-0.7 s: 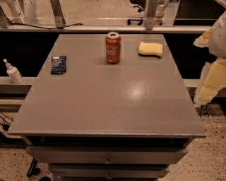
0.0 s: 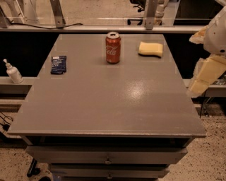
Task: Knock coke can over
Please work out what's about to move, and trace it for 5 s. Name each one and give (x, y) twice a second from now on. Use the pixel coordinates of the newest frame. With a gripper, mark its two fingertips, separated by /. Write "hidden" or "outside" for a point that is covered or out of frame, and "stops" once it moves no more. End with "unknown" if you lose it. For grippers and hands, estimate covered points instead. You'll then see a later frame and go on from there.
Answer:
red coke can: (113, 48) (113, 48) (113, 48) (113, 48) (113, 48) (113, 48) (112, 48) (111, 49) (110, 49) (100, 57) (90, 65)
robot gripper: (190, 94)/(191, 40) (175, 80)/(182, 32) (164, 68)/(176, 30) (154, 59)/(169, 30) (143, 51)/(159, 30) (129, 48)/(142, 30) (118, 47)/(131, 31) (110, 48)/(121, 32) (101, 48)/(112, 33) (98, 48)/(106, 35) (100, 51)/(105, 38)

